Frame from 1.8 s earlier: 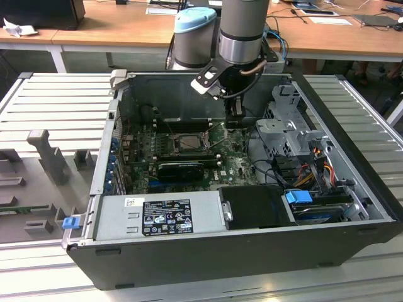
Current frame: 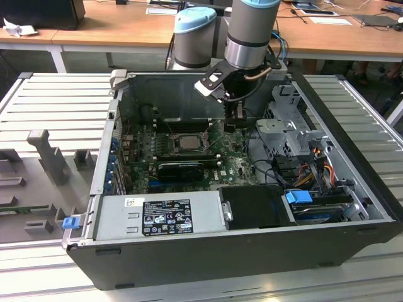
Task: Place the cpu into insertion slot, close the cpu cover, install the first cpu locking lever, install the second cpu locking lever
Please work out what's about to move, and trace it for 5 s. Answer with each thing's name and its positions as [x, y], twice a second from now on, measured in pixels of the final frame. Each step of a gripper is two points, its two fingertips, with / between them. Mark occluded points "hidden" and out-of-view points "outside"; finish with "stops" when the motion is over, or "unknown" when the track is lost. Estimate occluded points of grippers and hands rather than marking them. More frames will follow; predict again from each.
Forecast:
metal CPU socket cover: [214, 134] [213, 134] [212, 133] [211, 133] [210, 132] [209, 132] [207, 131] [206, 131] [202, 132] [198, 133] [193, 138]
gripper: [231, 137]/[231, 137] [229, 137]/[229, 137] [228, 137]/[228, 137] [226, 137]/[226, 137] [225, 137]/[225, 137] [224, 138]/[224, 137] [223, 138]/[223, 137] [220, 138]/[220, 138] [217, 138]/[217, 138] [212, 138]/[212, 138] [207, 140]/[207, 140]

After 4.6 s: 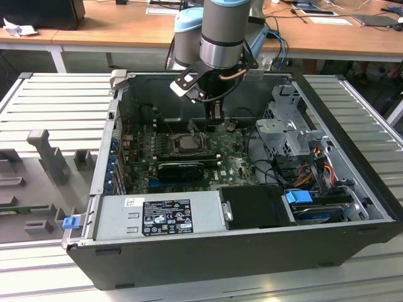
metal CPU socket cover: [197, 133] [192, 139] [190, 142] stops
gripper: [211, 138]/[211, 138] [207, 141]/[207, 140] [204, 143]/[204, 143] [196, 144]/[196, 144] [191, 145]/[191, 144] [190, 145]/[190, 144] [190, 141]/[190, 141] [190, 136]/[190, 136] stops

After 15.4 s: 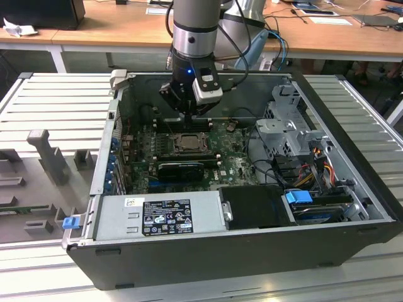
gripper: [189, 134]/[189, 134] [189, 134]/[189, 134] [189, 135]/[189, 135] [188, 134]/[188, 134] [184, 135]/[184, 135] [181, 135]/[181, 135] [176, 136]/[176, 136] [171, 137]/[171, 137] [169, 134]/[169, 134] [163, 134]/[163, 134] [161, 134]/[161, 134]

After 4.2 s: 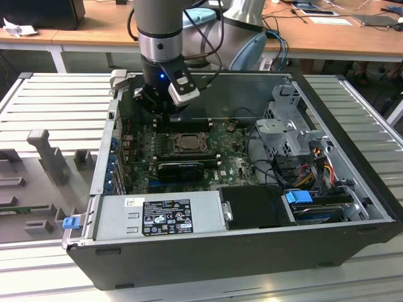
gripper: [167, 134]/[167, 134] [162, 134]/[162, 134] [161, 134]/[161, 134] [159, 134]/[159, 134] [157, 134]/[157, 134] [156, 134]/[156, 134] [156, 130]/[156, 130] [156, 128]/[156, 128] [158, 127]/[157, 127] [161, 127]/[160, 127] [161, 127]/[161, 127]

